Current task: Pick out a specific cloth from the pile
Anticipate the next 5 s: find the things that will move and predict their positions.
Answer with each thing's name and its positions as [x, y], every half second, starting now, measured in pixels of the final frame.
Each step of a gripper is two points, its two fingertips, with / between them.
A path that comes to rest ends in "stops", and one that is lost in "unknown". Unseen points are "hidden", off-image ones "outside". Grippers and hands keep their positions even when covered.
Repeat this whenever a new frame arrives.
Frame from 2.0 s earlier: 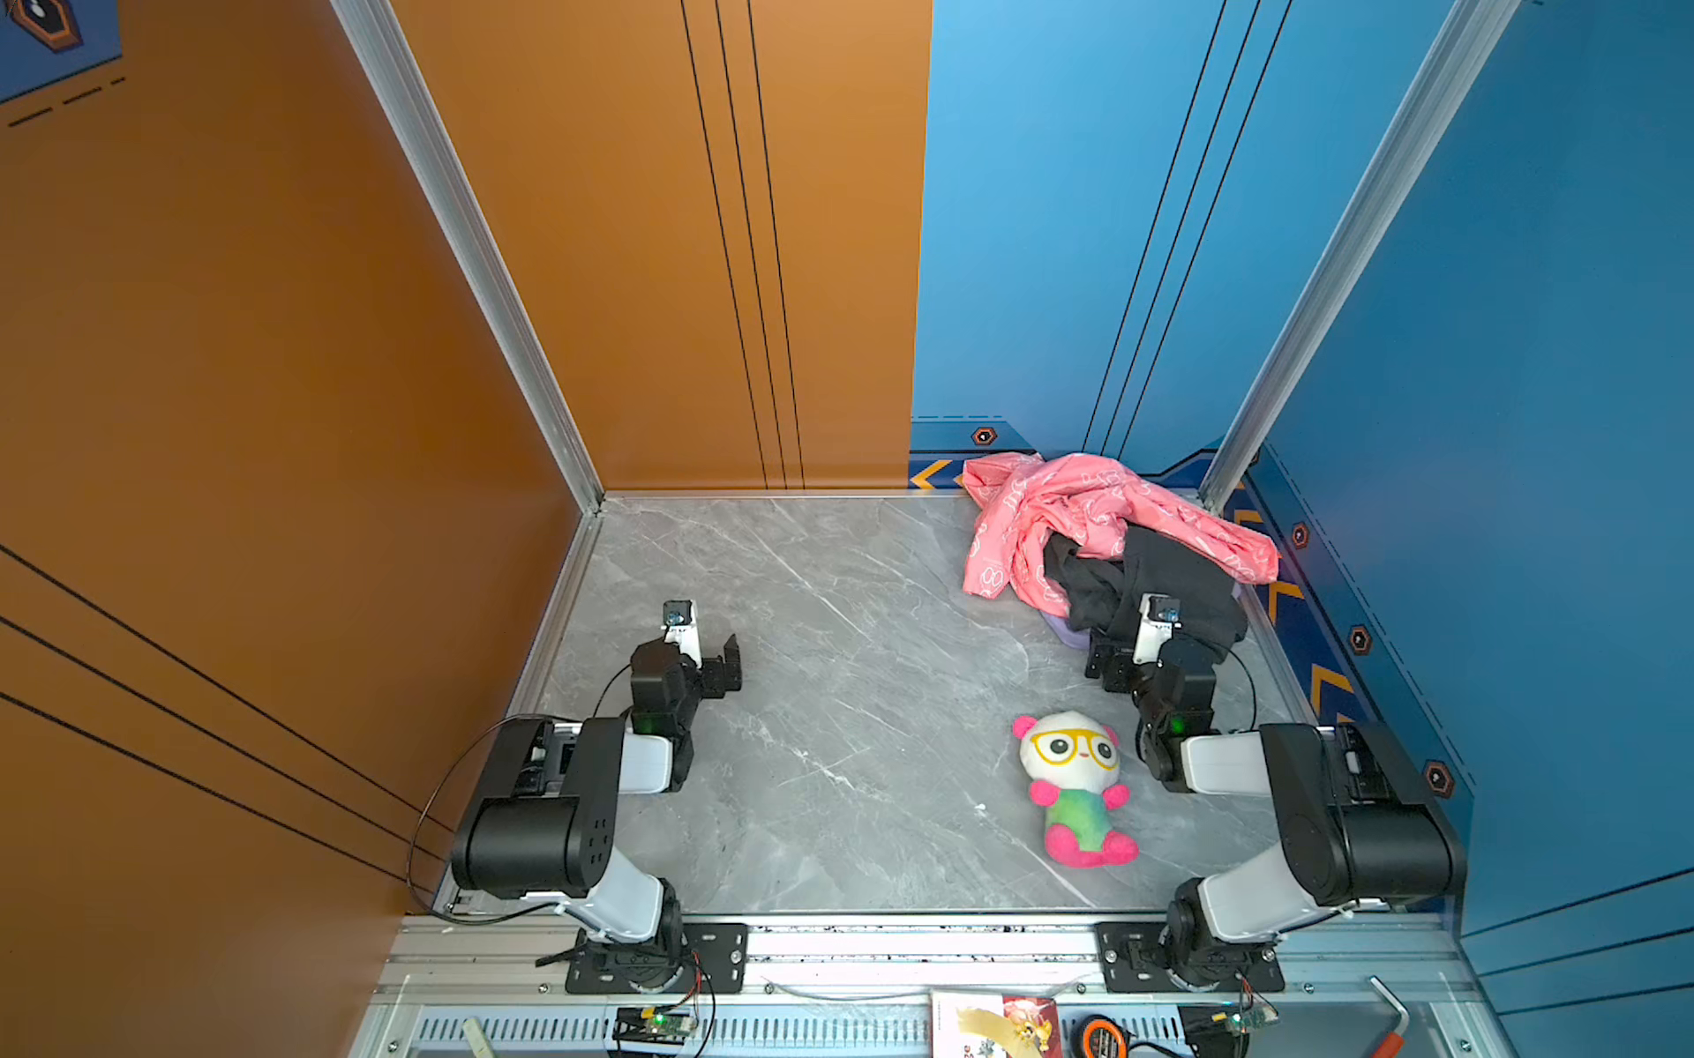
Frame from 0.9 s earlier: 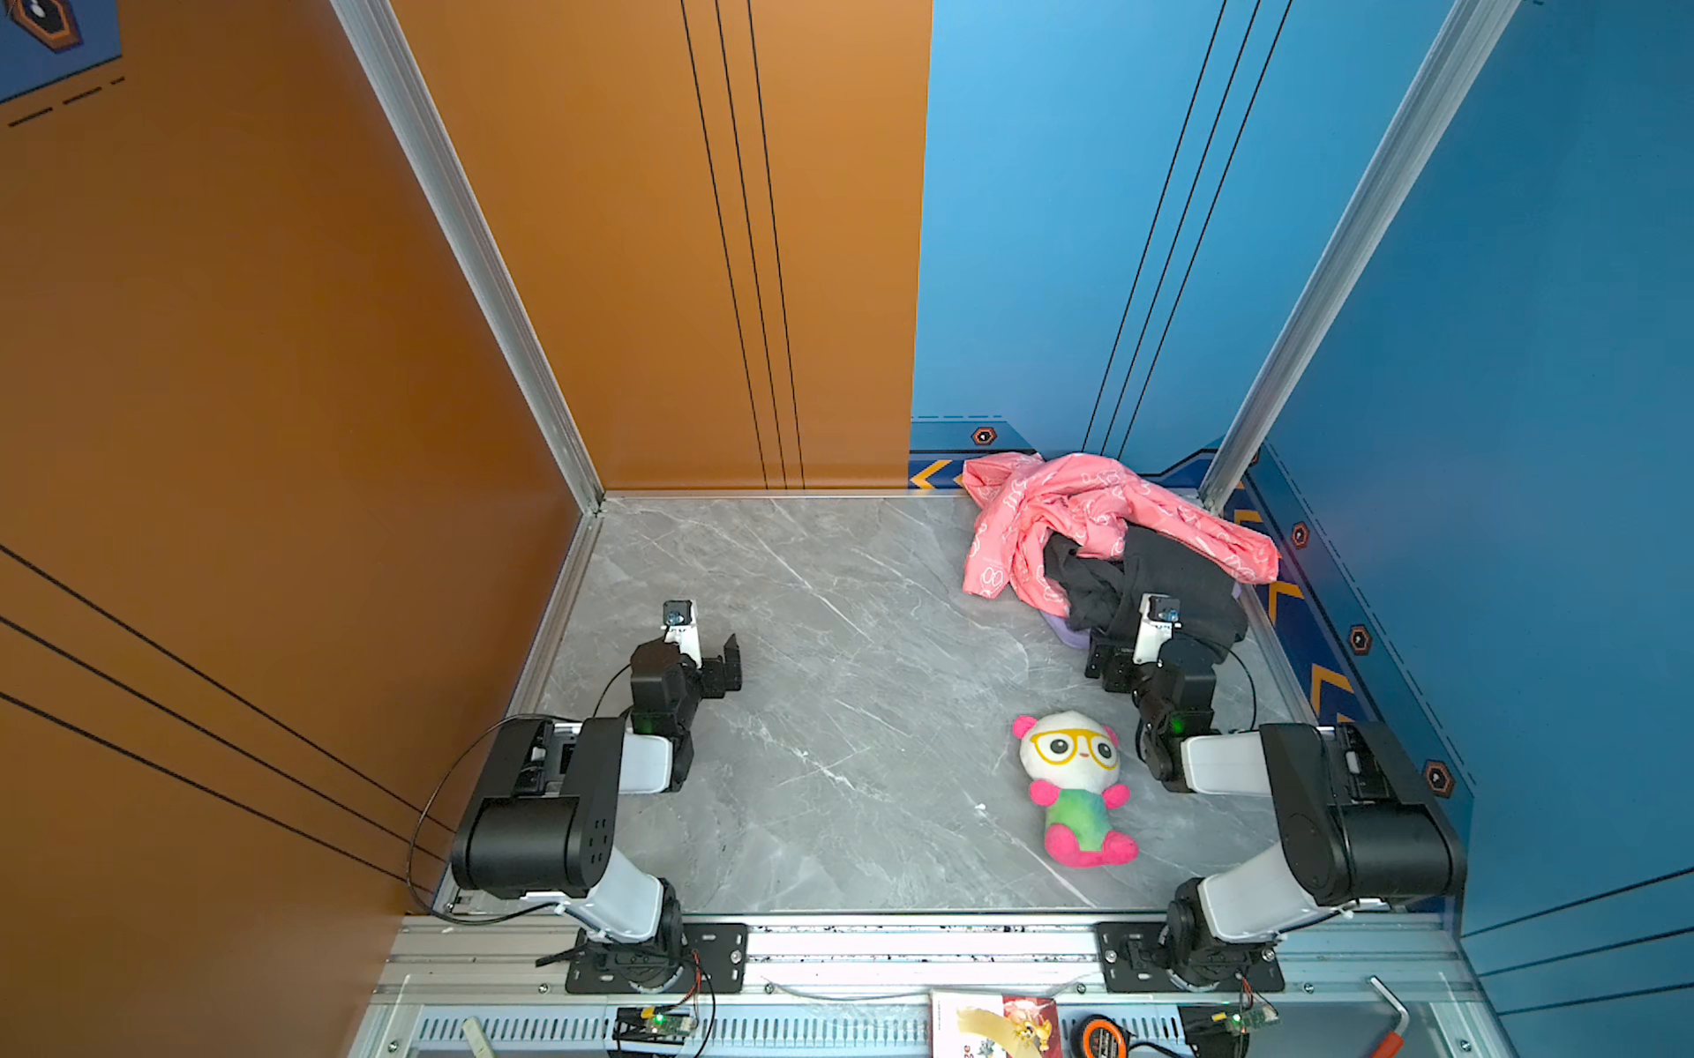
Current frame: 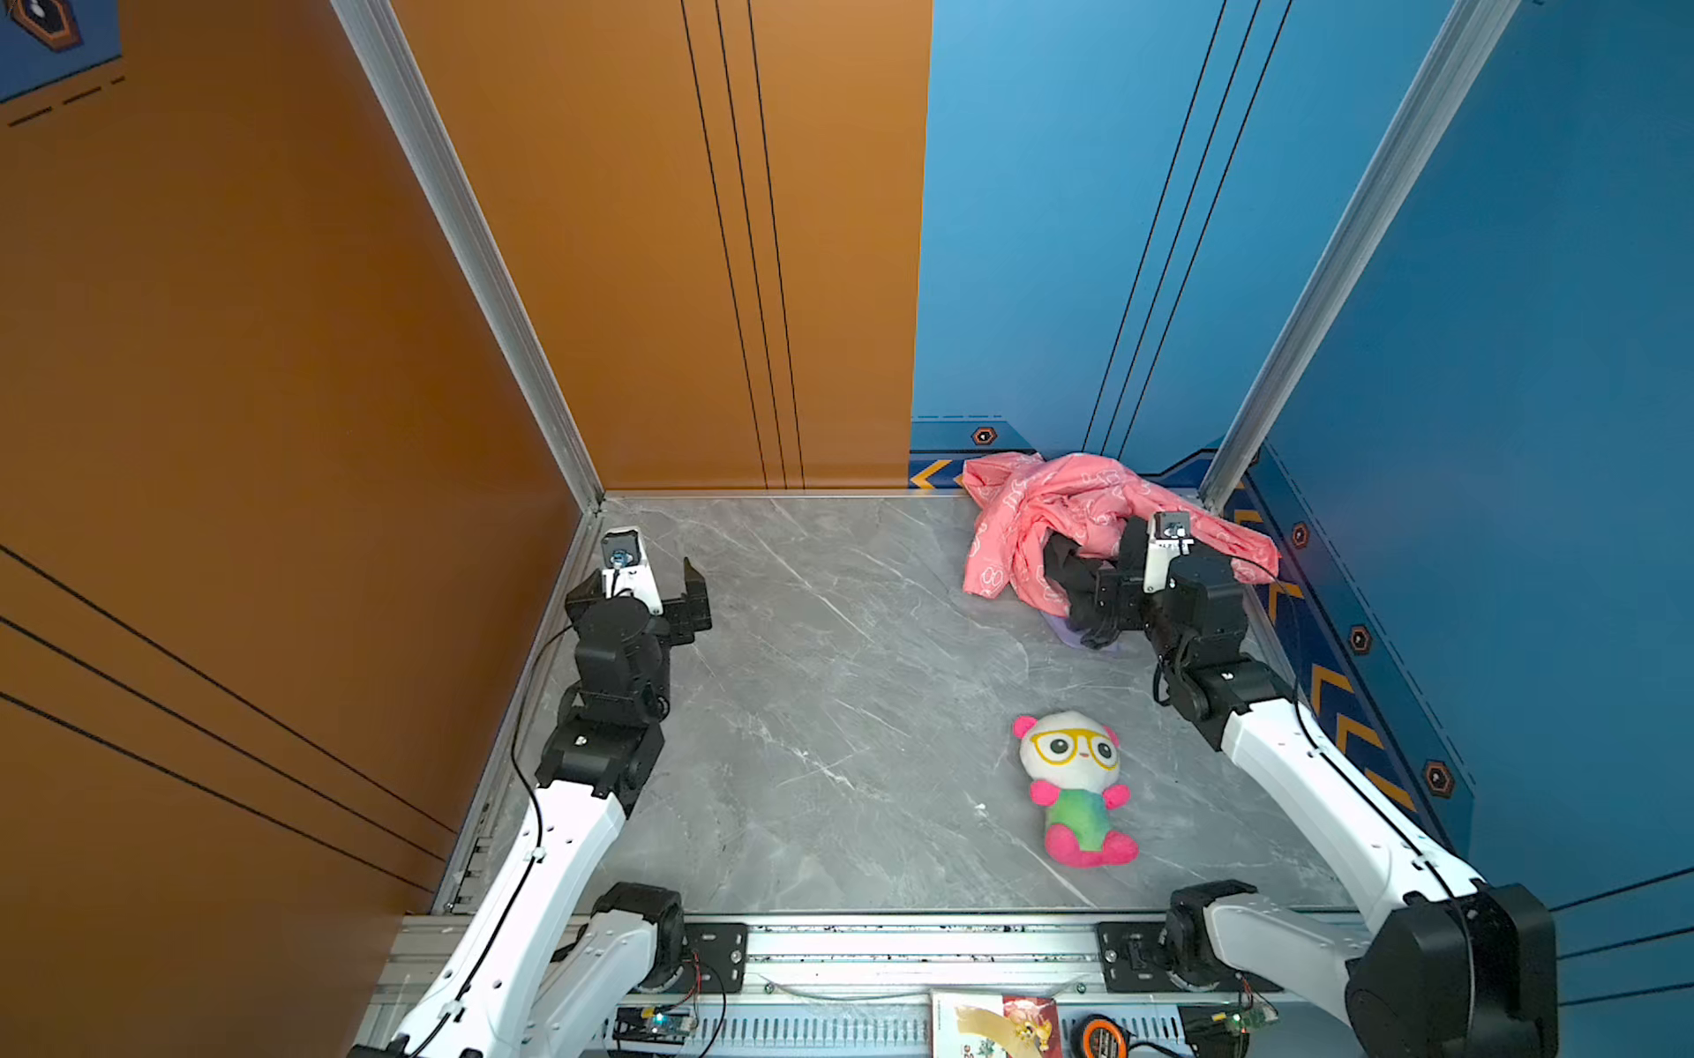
purple cloth: [1091, 592] [1091, 592] hidden hidden hidden hidden [1080, 579] [1075, 561] [1077, 540] [1069, 518] [1088, 524]
pink cloth: [1093, 516] [1093, 516] [1093, 516] [1093, 516] [1093, 516] [1093, 516] [1093, 513] [1091, 510] [1083, 497] [1075, 481] [1083, 479]
dark grey cloth: [1143, 585] [1144, 625] [1146, 627] [1146, 625] [1146, 624] [1146, 624] [1146, 617] [1141, 600] [1154, 579] [1128, 571] [1120, 611]
robot's left gripper: [605, 574]/[686, 564] [648, 608]/[722, 597] [661, 613]/[734, 600] stops
robot's right gripper: [1105, 567]/[1182, 565] [1042, 607]/[1102, 588] [1011, 616]/[1038, 606] [1038, 629]/[1053, 623] [1048, 625]/[1066, 618] [1060, 623]/[1061, 622] [1067, 581]/[1069, 581] [1071, 535]/[1072, 534] [1100, 489]/[1101, 489] [1108, 432]/[1110, 432] [1165, 423]/[1177, 428]

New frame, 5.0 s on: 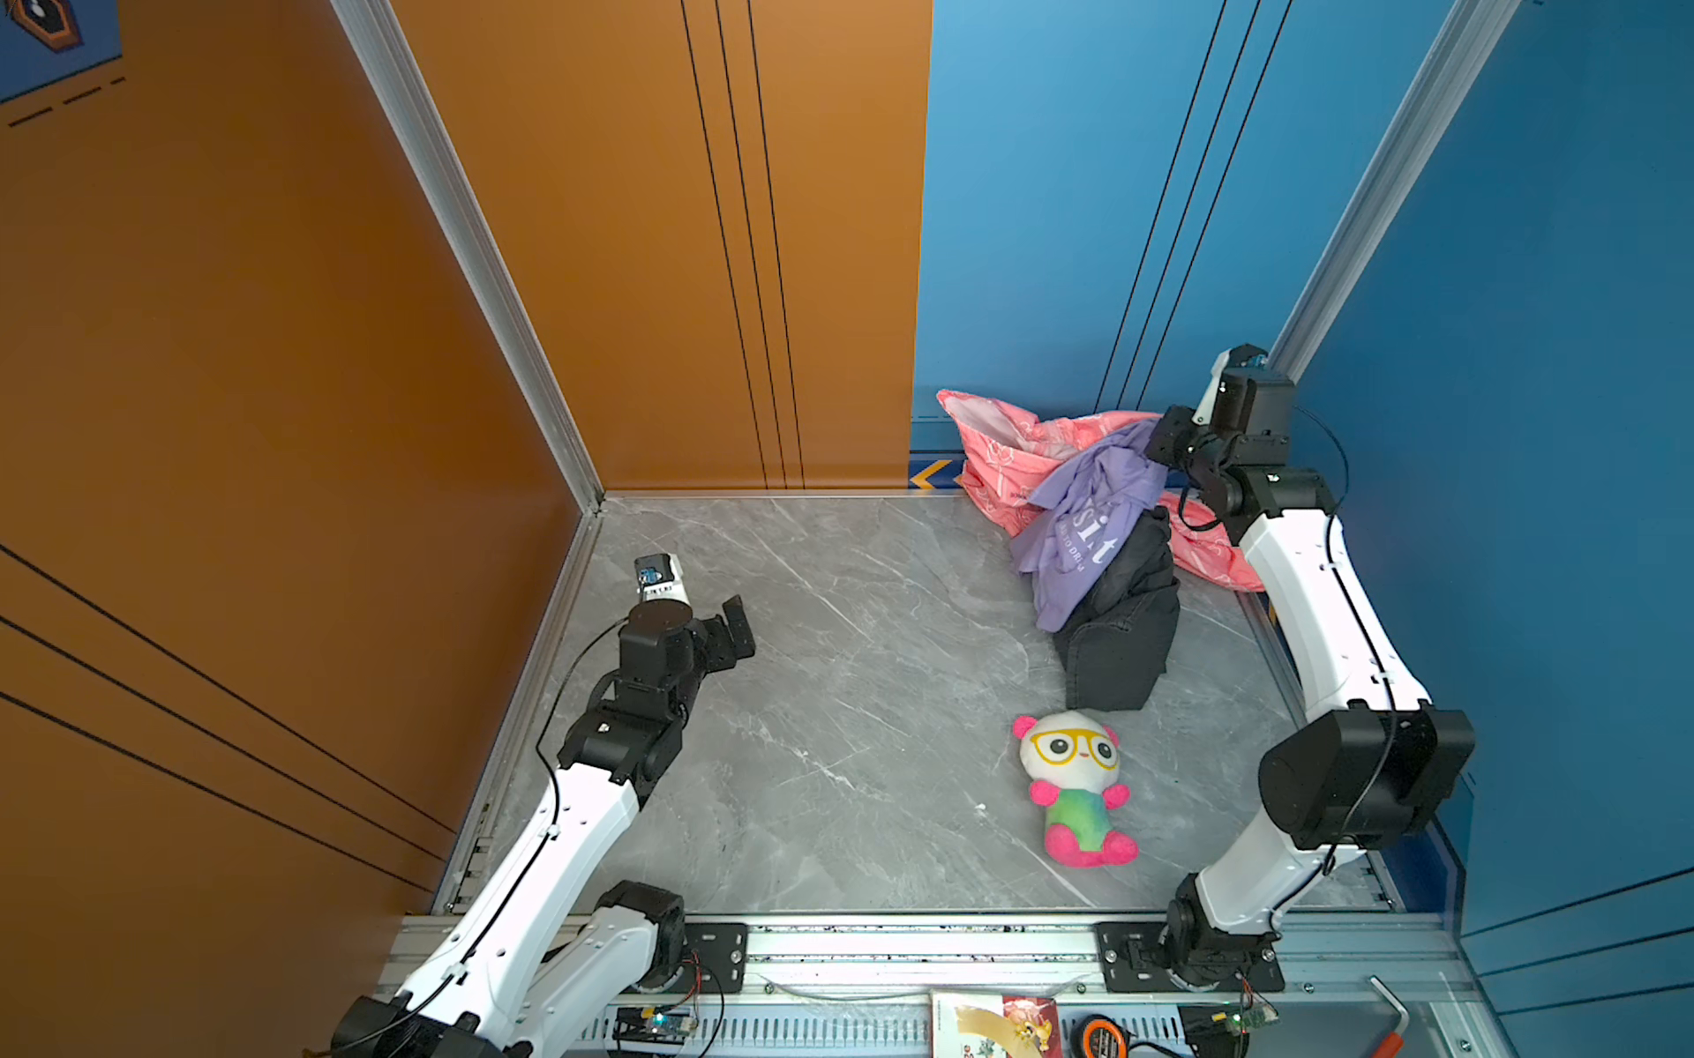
purple cloth: [1088, 524] [1022, 542] [956, 595] [956, 595] [960, 595] [968, 595] [971, 594] [969, 580] [952, 544] [858, 514] [760, 485]
robot's left gripper: [669, 616]/[739, 601] [674, 616]/[743, 601] [700, 609]/[768, 597] [799, 582]/[857, 569] [855, 593]/[892, 573] [888, 621]/[909, 598] [907, 611]/[908, 610] [922, 530]/[924, 529] [932, 455]/[933, 454] [856, 361]/[858, 361] [718, 327]/[720, 327]
robot's right gripper: [1165, 423]/[1177, 428] [1181, 475]/[1218, 496] [1008, 486]/[1060, 492] [1004, 474]/[1064, 477] [1012, 497]/[1074, 499] [1012, 505]/[1073, 508] [1012, 505]/[1073, 508] [1027, 512]/[1090, 516] [1045, 494]/[1111, 501] [1044, 492]/[1110, 500] [1028, 493]/[1093, 498]

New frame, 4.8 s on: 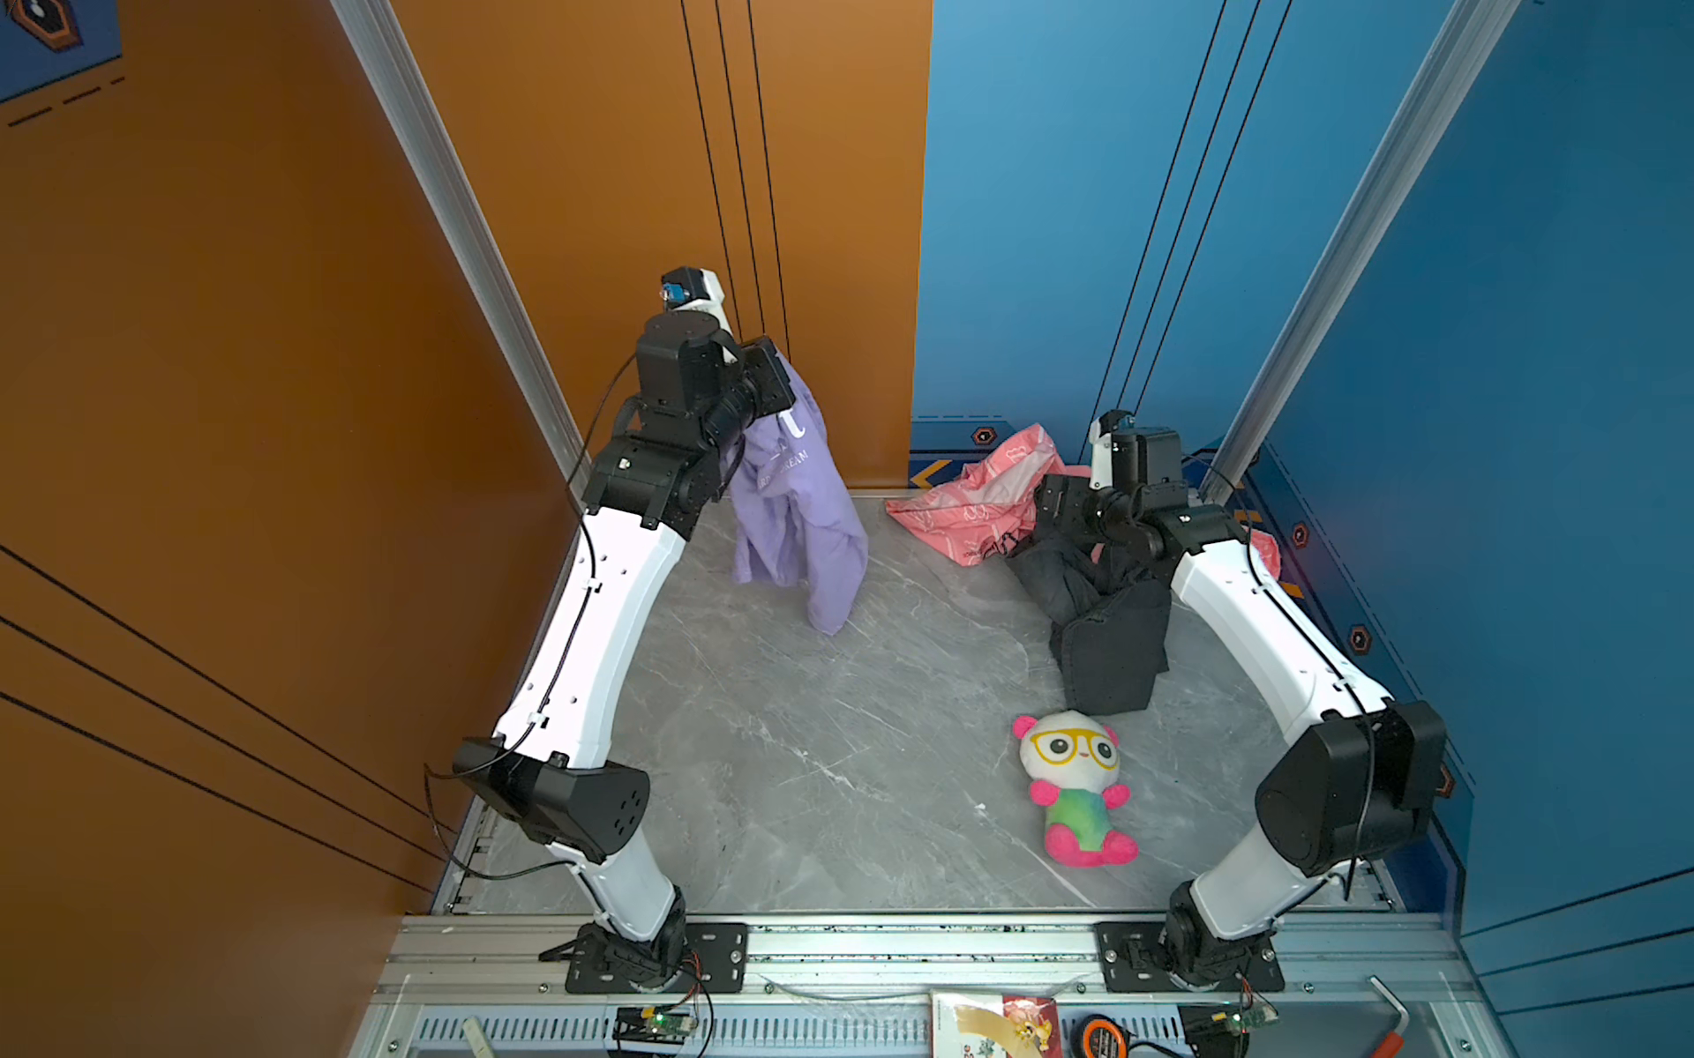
purple cloth: [794, 500] [709, 463] [709, 538] [711, 559] [712, 578] stops
robot's left gripper: [770, 349]/[772, 349] [666, 288]/[668, 287] [693, 459]/[695, 458] [702, 610]/[703, 609] [702, 680]/[703, 678] [674, 678]/[698, 651] [599, 579]/[652, 536] [602, 574]/[682, 556] [603, 673]/[673, 655] [641, 650]/[705, 639] [648, 643]/[712, 633]
robot's right gripper: [1037, 493]/[1102, 500] [1010, 490]/[1073, 495] [1002, 489]/[1063, 493] [998, 491]/[1058, 495] [996, 497]/[1056, 502] [998, 504]/[1058, 509] [1007, 494]/[1068, 496] [1057, 516]/[1123, 520] [1115, 624]/[1181, 637] [1103, 636]/[1165, 645] [1092, 634]/[1154, 638]

